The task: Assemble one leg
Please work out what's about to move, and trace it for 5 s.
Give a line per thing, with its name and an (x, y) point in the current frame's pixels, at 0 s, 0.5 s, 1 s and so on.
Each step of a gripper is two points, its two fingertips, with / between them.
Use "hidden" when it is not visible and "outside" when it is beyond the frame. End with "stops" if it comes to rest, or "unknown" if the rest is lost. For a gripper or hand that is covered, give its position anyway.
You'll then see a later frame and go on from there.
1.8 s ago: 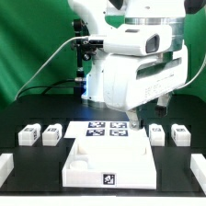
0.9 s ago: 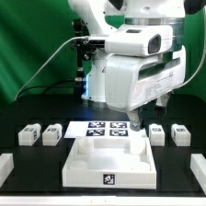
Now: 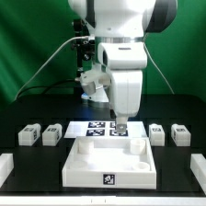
white square tabletop: (110, 162) (110, 162) (113, 161) (120, 163) (131, 167) (143, 173) (153, 177) (156, 178) stops
robot gripper: (121, 133)/(114, 118) (117, 154)/(116, 138) (116, 150)/(116, 142) (122, 150)/(121, 146) (131, 154)/(130, 150) (141, 158)/(140, 154) (151, 162)/(150, 158) (154, 166)/(152, 158) (155, 169)/(150, 155) (155, 171)/(149, 153) (158, 164)/(159, 149)

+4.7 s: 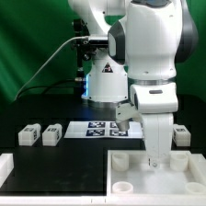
white table leg with tags: (181, 135) (181, 135) (181, 135) (181, 135) (181, 135) (181, 135) (181, 135) (182, 135) (184, 135) (185, 135) (187, 127)
robot gripper: (155, 171)/(149, 153) (161, 159)/(165, 146) (166, 147)/(182, 140) (172, 135)/(198, 133) (169, 135)/(197, 133) (168, 135)/(195, 133) (169, 135)/(196, 134) (171, 137)/(198, 136) (175, 137)/(194, 136) (177, 137)/(192, 136) (180, 129)/(196, 128)

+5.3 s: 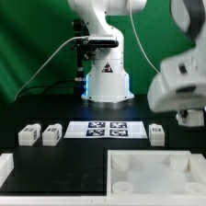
white table leg with tags: (190, 117) (195, 109) (198, 86) (195, 94) (191, 105) (193, 122) (195, 139) (197, 154) (197, 159) (197, 165) (197, 168)
robot gripper: (184, 117)/(200, 116) (185, 105)/(204, 104) (186, 77)/(204, 75) (182, 84)/(204, 82) (175, 94)/(203, 92) (178, 112)/(204, 110) (180, 129)/(204, 128) (182, 145)/(204, 143) (181, 149)/(204, 147) (180, 154)/(204, 152) (176, 158)/(204, 154)

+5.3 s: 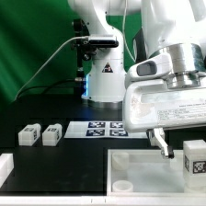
robot gripper: (170, 158)/(204, 154) (170, 158)/(204, 154) (168, 150)/(204, 146) (175, 153)/(204, 153) (183, 155)/(204, 155) (181, 154)/(204, 154) (183, 150)/(200, 157) (188, 148)/(201, 160) (190, 148)/(204, 162) (180, 156)/(204, 162) (178, 159)/(204, 164)

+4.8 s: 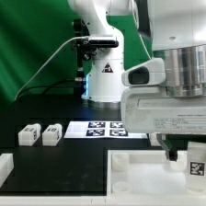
robot gripper: (173, 161)/(204, 162) (183, 158)/(202, 167) (184, 156)/(197, 170) (185, 155)/(196, 171) (189, 150)/(204, 166) (178, 155)/(204, 161) (168, 161)/(204, 161) (179, 161)/(204, 163) (179, 158)/(199, 168) (179, 157)/(204, 168) (175, 158)/(204, 166)

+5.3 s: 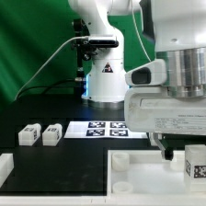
white table leg with tags: (198, 171) (198, 171) (197, 171) (197, 172) (197, 172) (197, 172) (197, 172) (197, 172) (197, 172) (195, 172) (193, 172)
robot gripper: (169, 160)/(204, 163) (179, 161)/(204, 159) (184, 158)/(203, 162) (183, 156)/(198, 168) (175, 154)/(203, 166) (166, 157)/(204, 162) (168, 159)/(204, 162) (177, 157)/(204, 163) (186, 155)/(204, 165) (188, 155)/(199, 167) (190, 156)/(194, 169)

